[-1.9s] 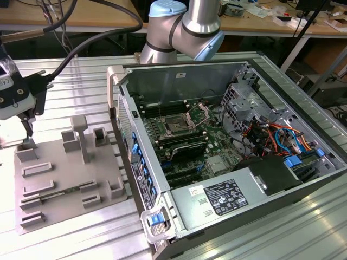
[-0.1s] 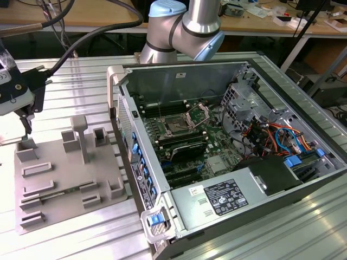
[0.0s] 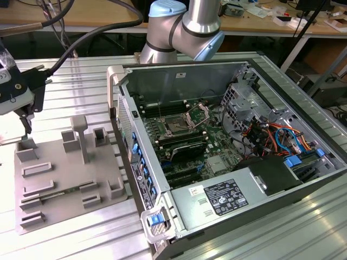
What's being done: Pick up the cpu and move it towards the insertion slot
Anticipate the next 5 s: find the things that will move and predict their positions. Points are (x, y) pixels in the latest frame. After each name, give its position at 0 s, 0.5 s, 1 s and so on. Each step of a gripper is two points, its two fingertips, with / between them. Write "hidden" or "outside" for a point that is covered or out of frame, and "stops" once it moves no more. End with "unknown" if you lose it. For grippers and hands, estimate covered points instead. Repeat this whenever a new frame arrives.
square silver CPU chip: (8, 132) (7, 130) (7, 129) (6, 128) (5, 127) (4, 124) (3, 122) (2, 121) (3, 121) (5, 120) (7, 120)
gripper: (28, 129)/outside (27, 127)/outside (26, 126)/outside (26, 125)/outside (25, 123)/outside (24, 121)/outside (23, 119)/outside (22, 117)/outside (22, 117)/outside (23, 117)/outside (26, 116)/outside

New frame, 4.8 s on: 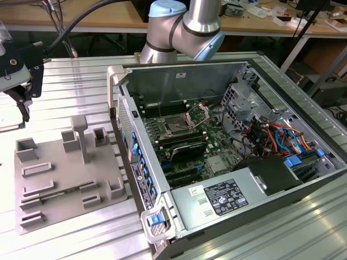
square silver CPU chip: (6, 120) (8, 120) (11, 119) (13, 119) (16, 118) (20, 118) (24, 117) (27, 117) (31, 116) (34, 116) (37, 115)
gripper: (24, 116)/outside (27, 116)/outside (29, 116)/outside (32, 115)/outside (35, 115)/(1, 122) (38, 115)/(5, 121) (42, 114)/(9, 121) (45, 114)/(12, 121) (48, 113)/(16, 120) (51, 113)/(19, 120) (54, 113)/(23, 119)

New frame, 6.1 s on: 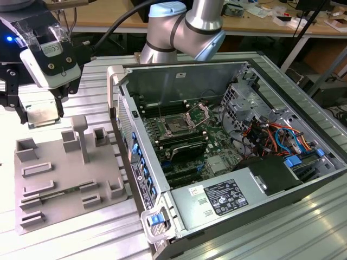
square silver CPU chip: (43, 114) (46, 114) (49, 114) (52, 113) (56, 113) (59, 112) (62, 112) (66, 112) (69, 111) (71, 111) (74, 110)
gripper: (60, 112)/(29, 118) (62, 112)/(32, 118) (65, 111)/(34, 118) (68, 111)/(37, 117) (71, 111)/(41, 117) (75, 110)/(46, 116) (78, 110)/(49, 116) (81, 109)/(52, 115) (83, 109)/(55, 115) (86, 109)/(58, 115) (89, 108)/(61, 114)

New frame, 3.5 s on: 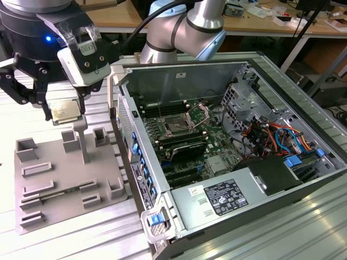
square silver CPU chip: (66, 112) (69, 111) (71, 111) (74, 110) (77, 110) (80, 110) (83, 109) (85, 109) (88, 109) (91, 108) (95, 108)
gripper: (81, 109)/(52, 115) (83, 109)/(55, 115) (86, 109)/(58, 115) (89, 108)/(61, 114) (91, 108)/(64, 114) (94, 108)/(66, 113) (97, 107)/(70, 113) (99, 107)/(72, 113) (102, 107)/(75, 113) (105, 107)/(78, 112) (108, 106)/(82, 112)

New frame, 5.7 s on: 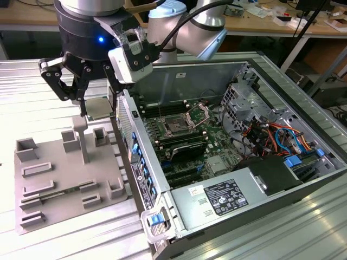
square silver CPU chip: (99, 108) (101, 108) (103, 107) (105, 107) (108, 107) (110, 107) (112, 107) (114, 106) (116, 106) (118, 106) (120, 106)
gripper: (112, 106)/(86, 111) (114, 106)/(89, 111) (116, 105)/(90, 111) (118, 105)/(93, 111) (120, 105)/(95, 110) (122, 105)/(97, 110) (123, 104)/(99, 110) (126, 104)/(101, 109) (128, 104)/(104, 109) (130, 104)/(106, 109) (132, 103)/(108, 109)

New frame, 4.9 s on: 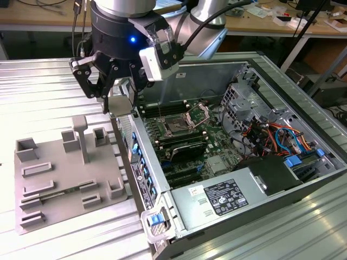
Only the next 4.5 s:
square silver CPU chip: (120, 106) (122, 105) (124, 105) (126, 105) (128, 105) (134, 104) (142, 103) (144, 103) (146, 103) (149, 103)
gripper: (131, 104)/(107, 109) (134, 103)/(110, 108) (136, 103)/(112, 108) (137, 103)/(114, 108) (139, 103)/(116, 108) (147, 102)/(125, 107) (151, 101)/(129, 106) (153, 101)/(131, 106) (156, 101)/(135, 105) (159, 100)/(137, 105)

